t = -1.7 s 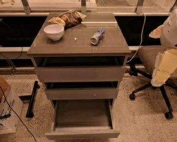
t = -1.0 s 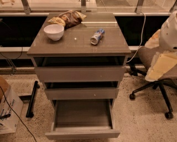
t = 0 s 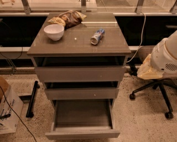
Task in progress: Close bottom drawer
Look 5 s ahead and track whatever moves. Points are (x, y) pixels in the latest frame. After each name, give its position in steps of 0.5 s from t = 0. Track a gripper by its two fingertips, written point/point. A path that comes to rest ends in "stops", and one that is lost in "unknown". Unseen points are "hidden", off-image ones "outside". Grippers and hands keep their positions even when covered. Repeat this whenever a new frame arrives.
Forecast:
robot gripper with yellow fingers: (138, 72)/(139, 76) (136, 74)/(138, 79) (132, 85)/(133, 88) (126, 91)/(128, 94) (124, 98)/(125, 101) (123, 105)/(124, 108) (122, 111)/(123, 114) (121, 118)/(122, 120) (120, 120)/(121, 123) (118, 124)/(119, 126) (115, 129)/(116, 131)

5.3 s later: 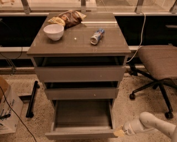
gray wooden drawer: (83, 120) (83, 120) (83, 118) (83, 117) (83, 115) (83, 111) (83, 110) (83, 108) (83, 106) stops
robot gripper with yellow fingers: (114, 132)/(115, 135) (111, 134)/(112, 137) (107, 133)/(108, 136) (106, 133)/(107, 136) (104, 131)/(105, 135) (101, 128)/(103, 131) (98, 123)/(99, 126) (97, 117)/(98, 120) (96, 111)/(97, 114) (96, 112)/(97, 114) (98, 109)/(95, 117)

